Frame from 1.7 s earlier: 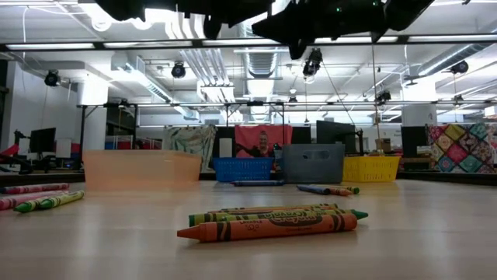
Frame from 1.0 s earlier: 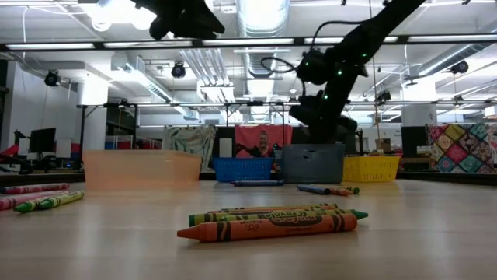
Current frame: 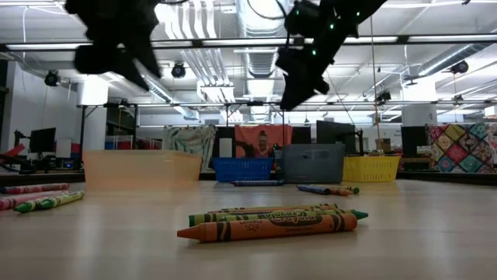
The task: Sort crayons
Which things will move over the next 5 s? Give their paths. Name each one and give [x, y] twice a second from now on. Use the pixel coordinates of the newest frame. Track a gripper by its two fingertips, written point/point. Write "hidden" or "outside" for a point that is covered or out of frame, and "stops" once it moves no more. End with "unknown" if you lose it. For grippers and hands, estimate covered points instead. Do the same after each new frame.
robot's left gripper: [146, 91]/[156, 81] [54, 139]/[67, 142] [60, 123]/[70, 124] [96, 105]/[97, 96] [59, 145]/[65, 139] outside outside outside outside outside [158, 39]/[158, 39]
robot's right gripper: [283, 108]/[288, 110] [276, 102]/[280, 103] [286, 110]/[288, 110] [291, 106]/[295, 107] [303, 95]/[306, 97] [321, 99]/[325, 103] [318, 97]/[321, 101] [315, 94]/[318, 98] [315, 94]/[318, 98] [314, 93]/[318, 98] [305, 90]/[308, 94]

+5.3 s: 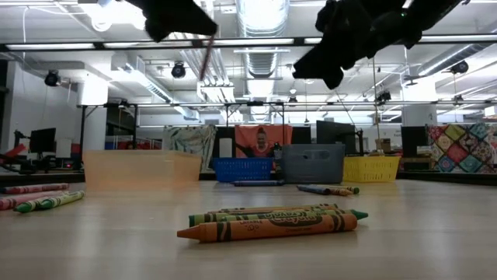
red crayon: [207, 57] [268, 61] [278, 78] [288, 95] hidden hidden hidden hidden hidden hidden hidden
robot's left gripper: [216, 31]/[216, 31] [268, 38]/[268, 38] [272, 42]/[272, 42] [264, 59]/[266, 54] [243, 81]/[247, 77] [223, 91]/[228, 85] [178, 127]/[185, 122] [115, 140]/[123, 139] [75, 137]/[81, 139] [51, 147]/[49, 151] [114, 114]/[112, 117]
robot's right gripper: [294, 68]/[293, 75] [275, 54]/[274, 61] [260, 59]/[260, 64] [264, 75]/[264, 75] [299, 139]/[299, 139] [302, 158]/[305, 158] [297, 139]/[303, 140] [282, 109]/[286, 111] [278, 103]/[281, 105] [290, 122]/[291, 123] [284, 121]/[286, 124]

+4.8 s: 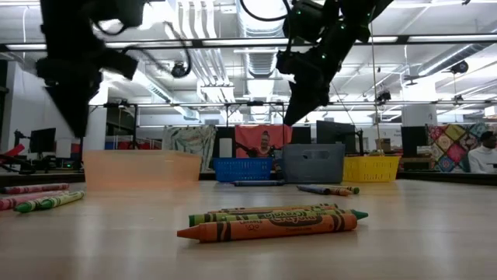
green crayon: [336, 189] [336, 189] [336, 189] [336, 189] [336, 189] [343, 188] [340, 182] [323, 146] [269, 112] [249, 118] [249, 135]
robot's left gripper: [85, 133]/[82, 135] [127, 105]/[123, 109] [139, 90]/[141, 96] [144, 86]/[148, 93] [145, 86]/[149, 93] [146, 86]/[150, 92] [149, 85]/[153, 91] [154, 86]/[158, 91] [185, 78]/[185, 81] [184, 80]/[185, 83] [182, 85]/[184, 87]
robot's right gripper: [287, 124]/[288, 125] [311, 136]/[312, 140] [344, 156]/[346, 157] [328, 155]/[332, 156] [334, 175]/[338, 175] [338, 194]/[342, 193] [339, 195]/[339, 195] [327, 145]/[327, 145] [257, 103]/[257, 103] [251, 128]/[251, 128] [249, 134]/[251, 135]

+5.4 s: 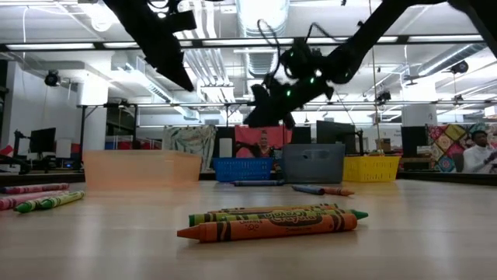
blue crayon: [257, 184] [257, 184] [257, 184] [257, 184] [257, 184] [257, 184] [257, 184] [257, 184] [257, 184] [258, 184] [229, 154]
robot's left gripper: [189, 86]/[191, 90] [213, 95]/[215, 96] [246, 130]/[245, 133] [255, 151]/[255, 156] [261, 171]/[262, 177] [261, 171]/[262, 177] [258, 174]/[259, 180] [255, 178]/[256, 183] [253, 181]/[254, 186] [250, 186]/[250, 187] [247, 170]/[247, 170]
robot's right gripper: [245, 123]/[249, 125] [269, 74]/[271, 78] [308, 75]/[308, 81] [322, 91]/[322, 97] [317, 89]/[316, 95] stops

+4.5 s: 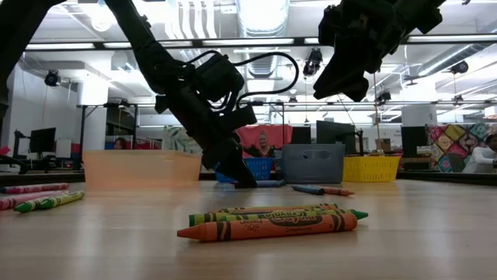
blue crayon: [258, 184] [229, 154] [201, 123] hidden hidden hidden hidden hidden hidden hidden hidden
robot's left gripper: [250, 186]/[250, 187] [247, 170]/[247, 170] [213, 121]/[213, 121] [157, 139]/[157, 139] [150, 162]/[151, 163] [155, 152]/[159, 154] [202, 102]/[205, 103] [210, 92]/[213, 92] stops
robot's right gripper: [316, 90]/[316, 95] [315, 89]/[315, 95] [313, 87]/[313, 92] [309, 89]/[310, 94] [309, 89]/[310, 94] [310, 90]/[312, 96] [340, 99]/[344, 108] [473, 138]/[481, 143] outside outside outside

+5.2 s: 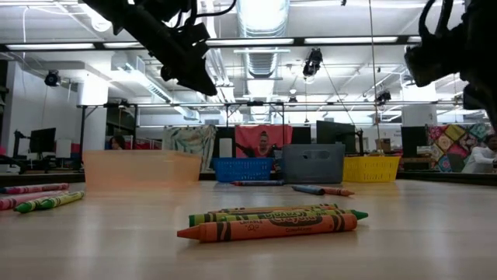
orange crayon: [329, 190] [329, 190] [329, 190] [329, 190] [329, 190] [340, 190] [343, 163] [336, 119] [355, 135] hidden hidden
robot's left gripper: [212, 94]/[215, 93] [218, 93]/[220, 93] [218, 92]/[221, 92] [223, 86]/[225, 86] [223, 85]/[226, 85] [223, 85]/[226, 85] [223, 85]/[226, 84] [227, 81]/[229, 81] [229, 77]/[232, 76] [232, 70]/[235, 70] [234, 64]/[237, 64]
robot's right gripper: outside [408, 140]/[410, 144] [328, 133]/[331, 135] [322, 173]/[326, 173] [318, 187]/[323, 187] [322, 198]/[327, 198] [327, 196]/[327, 196] [321, 122]/[321, 122] [350, 136]/[350, 136] [356, 160]/[357, 160] [355, 160]/[355, 160]

